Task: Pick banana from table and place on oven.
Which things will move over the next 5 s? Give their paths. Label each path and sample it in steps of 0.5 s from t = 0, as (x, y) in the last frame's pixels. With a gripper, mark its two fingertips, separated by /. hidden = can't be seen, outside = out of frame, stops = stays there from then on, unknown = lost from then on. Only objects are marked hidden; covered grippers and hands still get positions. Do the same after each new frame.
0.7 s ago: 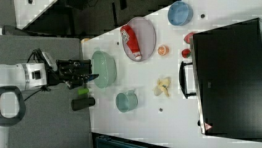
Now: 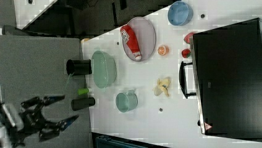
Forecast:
peeled plush banana: (163, 87) (163, 87) (163, 87) (162, 86) (161, 85) (155, 84) (127, 86) (98, 87) (121, 87) (174, 87) (216, 86)
robot gripper: (65, 97)/(79, 116) (98, 90)/(111, 106) (132, 83)/(143, 96) (149, 80)/(158, 91) (153, 81)/(162, 89) (151, 82)/(159, 87) (122, 83)/(133, 89) (93, 85)/(106, 91) (116, 86)/(129, 93) (168, 87)/(180, 95) (200, 87)/(213, 97)

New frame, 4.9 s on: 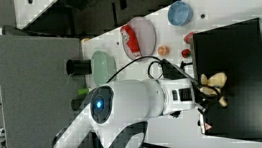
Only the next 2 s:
peeled plush banana: (213, 87) (223, 84) (230, 81) stops
robot gripper: (208, 88)/(219, 97) (176, 83)/(192, 95) (145, 78)/(164, 94) (118, 80)/(132, 97) (91, 82)/(100, 100)

